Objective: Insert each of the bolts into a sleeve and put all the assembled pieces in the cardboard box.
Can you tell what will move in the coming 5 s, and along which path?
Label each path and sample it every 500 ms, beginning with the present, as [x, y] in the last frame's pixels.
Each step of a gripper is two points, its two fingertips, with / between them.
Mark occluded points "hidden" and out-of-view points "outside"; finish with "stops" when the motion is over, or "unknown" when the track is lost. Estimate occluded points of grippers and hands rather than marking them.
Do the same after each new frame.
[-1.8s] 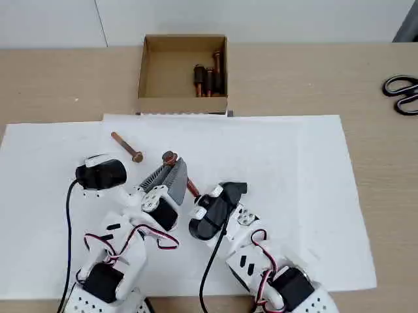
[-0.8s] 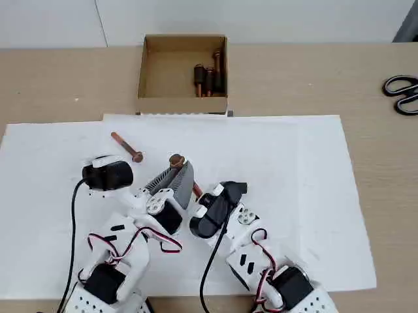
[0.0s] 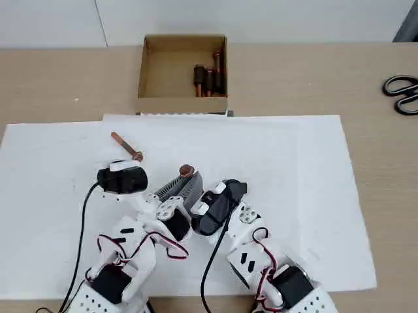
copper bolt: [197, 188] [204, 201] [209, 204] [209, 196] [220, 190] [233, 184] [246, 179] hidden hidden hidden hidden
left gripper: [184, 175]/[198, 171] [191, 188]/[204, 186] [196, 191]/[209, 190] [193, 181]/[210, 189] [177, 176]/[194, 183] [158, 174]/[174, 177] [140, 171]/[153, 171] [142, 172]/[155, 172] stops
right gripper: [202, 208]/[214, 199] [202, 207]/[215, 198] [203, 206]/[215, 197] [203, 200]/[215, 191] [213, 194]/[225, 185] [226, 188]/[238, 180] [238, 182]/[251, 174] [222, 141]/[235, 134] [206, 101]/[218, 95] [191, 77]/[204, 73] [182, 80]/[196, 77]

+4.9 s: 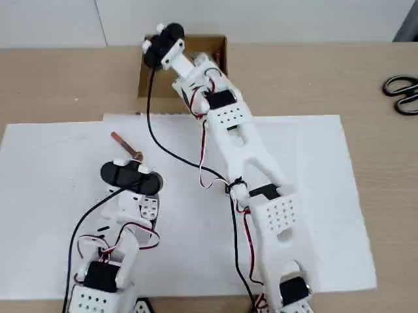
left gripper: [144, 173]/[157, 173] [144, 173]/[156, 173] [136, 170]/[148, 170] [126, 167]/[137, 167] [123, 166]/[134, 166] [121, 166]/[132, 166] [121, 166]/[132, 166] [121, 166]/[132, 166] [123, 166]/[135, 166] [129, 169]/[140, 169] [132, 170]/[143, 172]
right gripper: [182, 80]/[195, 78] [183, 85]/[200, 77] [196, 107]/[209, 92] [217, 144]/[223, 123] [236, 185]/[236, 161] [240, 199]/[238, 176] [239, 199]/[238, 180] [237, 198]/[237, 182] [243, 191]/[243, 177] [263, 188]/[268, 175] [288, 199]/[299, 189]

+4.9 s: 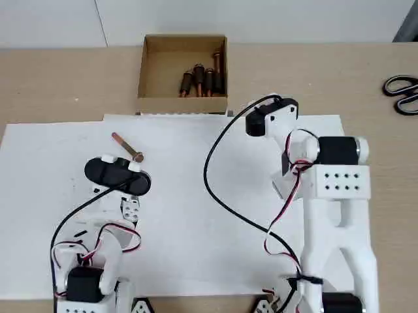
copper bolt: [127, 147] [127, 147] [127, 147] [127, 147] [127, 147] [127, 147] [127, 147] [126, 148] [121, 143] [117, 136] [119, 142]
left gripper: [133, 171]/[144, 173] [125, 161]/[136, 162] [111, 133]/[126, 134] [114, 138]/[130, 133] [116, 143]/[135, 133] [119, 149]/[139, 134] [121, 158]/[141, 141] [122, 160]/[137, 146] [121, 153]/[131, 143] [120, 147]/[127, 135] [121, 147]/[128, 131]
right gripper: [285, 193]/[297, 183] [300, 217]/[313, 210] [328, 220]/[342, 220] [330, 220]/[343, 220] [331, 220]/[345, 221] stops

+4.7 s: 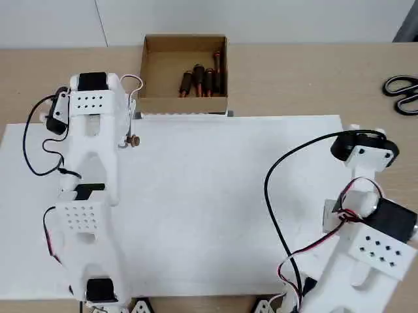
copper bolt: [118, 138] [120, 145] [120, 147] [120, 147] [120, 147] [120, 147] [120, 147] [120, 147] [118, 145] stops
left gripper: [121, 147]/[127, 134] [120, 147]/[129, 128] [107, 143]/[135, 125] [97, 137]/[126, 138] [93, 130]/[116, 148] [103, 127]/[118, 152] [116, 133]/[128, 160] [118, 139]/[131, 165] [116, 137]/[125, 154] [115, 135]/[121, 146] [114, 134]/[120, 148]

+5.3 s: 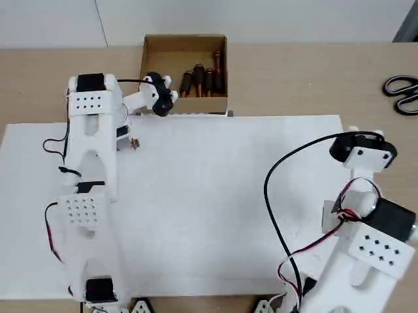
copper bolt: [118, 145] [119, 148] [118, 144] hidden hidden [133, 122] [140, 148] [145, 173] [157, 175] [179, 180] [187, 185]
white paper sheet: [194, 196] [194, 196] [193, 194] [189, 199] [184, 208] [182, 212] stops
left gripper: [114, 136]/[119, 151] [118, 142]/[127, 157] [119, 138]/[126, 150] [120, 132]/[126, 141] [121, 126]/[129, 135] [123, 117]/[135, 120] [129, 139]/[144, 137] [132, 164]/[147, 159] [143, 166]/[159, 160] [165, 170]/[181, 165] [174, 173]/[191, 170]
right gripper: [331, 221]/[346, 222] [331, 221]/[346, 222] [331, 221]/[346, 222] [322, 218]/[336, 218] [306, 214]/[321, 211] [299, 196]/[314, 192] [275, 189]/[290, 184] [238, 200]/[251, 192] [210, 210]/[222, 201] [201, 213]/[214, 203] [201, 212]/[213, 203]

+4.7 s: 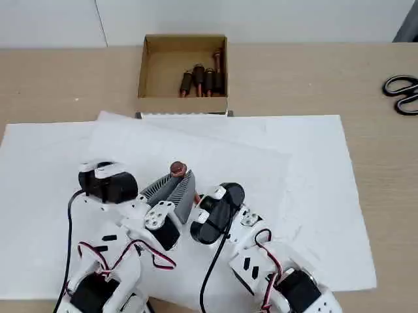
copper bolt: [187, 185] [187, 185] [191, 194] [195, 204] [198, 211] [206, 211] [206, 211] hidden hidden [263, 140] [238, 77]
left gripper: [174, 173]/[191, 170] [174, 173]/[191, 170] [179, 182]/[195, 180] [183, 191]/[199, 190] [185, 196]/[202, 198] [193, 197]/[206, 202] [188, 189]/[202, 204] [150, 179]/[162, 186] [118, 171]/[129, 171] stops
right gripper: [201, 213]/[214, 203] [201, 212]/[213, 203] [199, 213]/[212, 204] [198, 214]/[210, 205] [197, 215]/[209, 205] [200, 213]/[212, 204] [200, 214]/[212, 205] [225, 196]/[238, 189] [248, 177]/[263, 173] [253, 136]/[268, 132] [229, 76]/[243, 71]

